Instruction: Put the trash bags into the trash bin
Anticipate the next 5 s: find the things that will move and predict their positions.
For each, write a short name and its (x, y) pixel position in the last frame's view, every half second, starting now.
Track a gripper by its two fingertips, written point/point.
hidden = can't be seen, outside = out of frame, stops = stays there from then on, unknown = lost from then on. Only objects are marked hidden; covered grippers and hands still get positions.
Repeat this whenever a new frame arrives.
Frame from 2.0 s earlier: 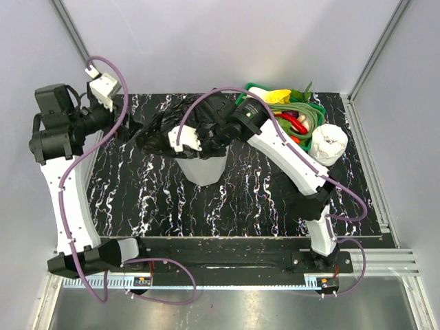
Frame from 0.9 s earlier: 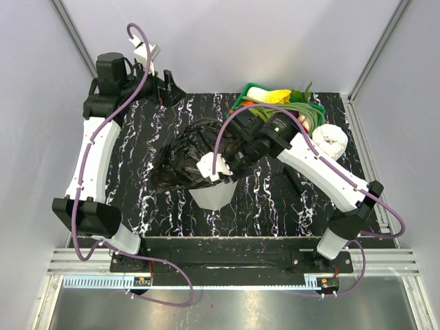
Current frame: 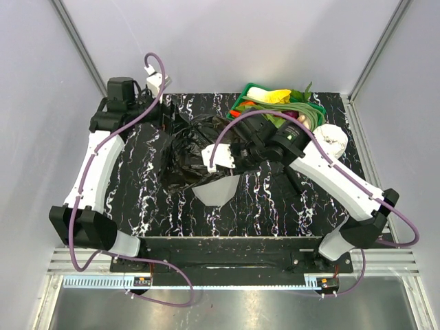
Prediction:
robot's left gripper: (173, 112)/(189, 124) (178, 126)/(193, 139) (179, 132)/(195, 143) (177, 129)/(195, 139) (178, 128)/(196, 138) (177, 124)/(195, 136) (177, 123)/(195, 134) (177, 123)/(195, 135) (177, 123)/(195, 135) (177, 126)/(195, 138) (176, 128)/(194, 140)
robot's right gripper: (237, 169)/(235, 159) (242, 161)/(240, 144) (242, 159)/(240, 141) (261, 150)/(263, 131) (256, 152)/(267, 143) (246, 150)/(253, 147) (245, 150)/(251, 149) (243, 150)/(249, 150) (245, 151)/(245, 151) (246, 151)/(246, 151) (248, 155)/(248, 155)

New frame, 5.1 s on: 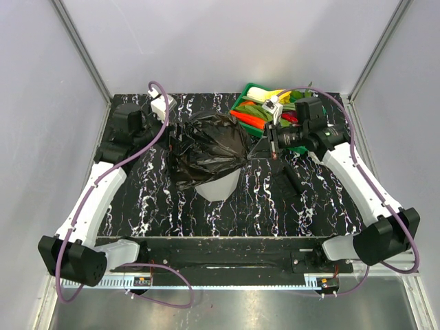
robot's left gripper: (176, 128)/(194, 140) (176, 128)/(194, 140) (167, 120)/(185, 130) (157, 121)/(172, 124) (161, 127)/(172, 128) (164, 124)/(173, 126) (174, 121)/(181, 124) (179, 125)/(183, 127) (180, 124)/(183, 125) (181, 124)/(181, 124) (178, 122)/(178, 122)

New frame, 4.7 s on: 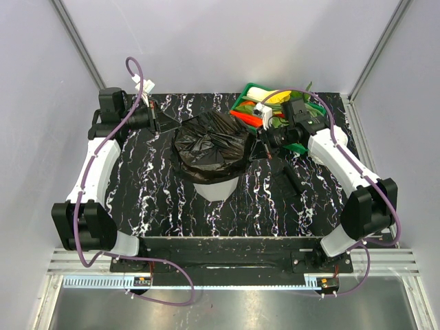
robot's left gripper: (181, 124)/(181, 124) (175, 123)/(175, 123) (174, 132)/(174, 132) (175, 141)/(175, 141) (175, 147)/(175, 147) (175, 153)/(175, 153) (171, 154)/(171, 154) (166, 146)/(179, 162) (160, 134)/(177, 150) (154, 128)/(171, 149) (181, 168)/(189, 194)
robot's right gripper: (250, 159)/(250, 159) (251, 164)/(251, 164) (252, 164)/(252, 164) (255, 167)/(255, 167) (260, 168)/(260, 168) (261, 168)/(261, 168) (266, 170)/(266, 170) (266, 172)/(268, 170) (269, 166)/(272, 164) (269, 132)/(273, 129) (255, 115)/(260, 110)

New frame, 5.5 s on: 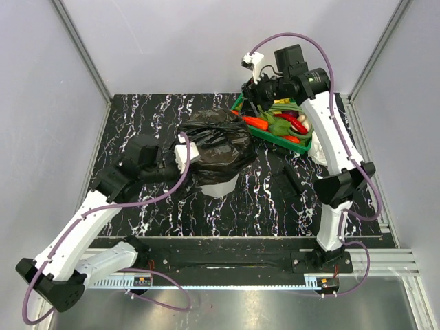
robot's left gripper: (192, 165)/(202, 188) (198, 176)/(201, 183) (199, 189)/(199, 189) (191, 195)/(192, 197) (187, 198)/(188, 200) (181, 184)/(188, 205) (171, 177)/(181, 202) (152, 139)/(171, 161) (148, 130)/(162, 148) (160, 138)/(168, 158) (175, 142)/(179, 160)
robot's right gripper: (240, 114)/(247, 105) (233, 122)/(241, 113) (234, 127)/(239, 122) (238, 123)/(239, 123) (231, 128)/(237, 121) (235, 121)/(245, 110) (241, 128)/(251, 115) (253, 137)/(263, 124) (263, 161)/(271, 145) (256, 155)/(261, 140) (253, 146)/(254, 142)

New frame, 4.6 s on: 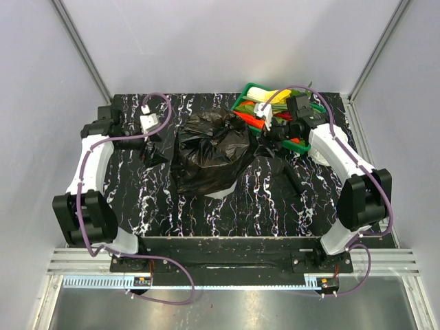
robot's left gripper: (163, 141)/(170, 160) (177, 144)/(180, 159) (179, 154)/(179, 154) (176, 155)/(176, 155) (177, 155)/(177, 155) (177, 154)/(177, 154) (175, 152)/(175, 152) (175, 150)/(175, 150) (175, 149)/(175, 149) (169, 171)/(169, 171) (152, 150)/(161, 164)
robot's right gripper: (254, 154)/(259, 140) (252, 145)/(253, 143) (251, 157)/(251, 157) (253, 151)/(253, 151) (255, 152)/(255, 152) (260, 154)/(260, 154) (264, 155)/(264, 155) (268, 154)/(268, 154) (270, 154)/(270, 154) (268, 152)/(268, 152) (271, 157)/(274, 154)

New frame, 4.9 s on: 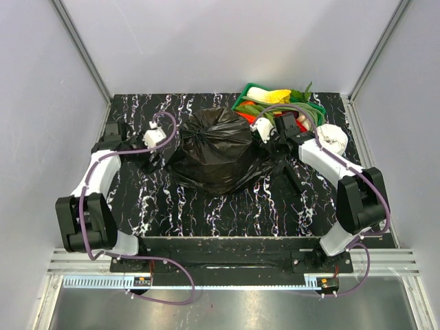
black trash bag: (218, 153) (214, 153) (213, 154) (213, 155) (212, 156) (208, 156) (208, 154) (207, 152) (207, 151) (210, 150) (210, 148)
robot's left gripper: (152, 153)/(161, 167) (148, 132)/(163, 150) (151, 161)/(164, 179) (149, 157)/(163, 175) (146, 147)/(161, 166) (143, 145)/(158, 165) (143, 155)/(157, 176) (140, 143)/(156, 164) (148, 118)/(165, 140) (178, 119)/(194, 141) (177, 125)/(192, 148)
robot's right gripper: (272, 155)/(272, 154) (266, 159)/(279, 142) (263, 136)/(276, 115) (213, 137)/(219, 119) (215, 147)/(219, 135) (222, 163)/(227, 150) (222, 168)/(227, 153) (224, 173)/(230, 157) (224, 174)/(229, 158) (225, 174)/(231, 156) (222, 165)/(229, 145)

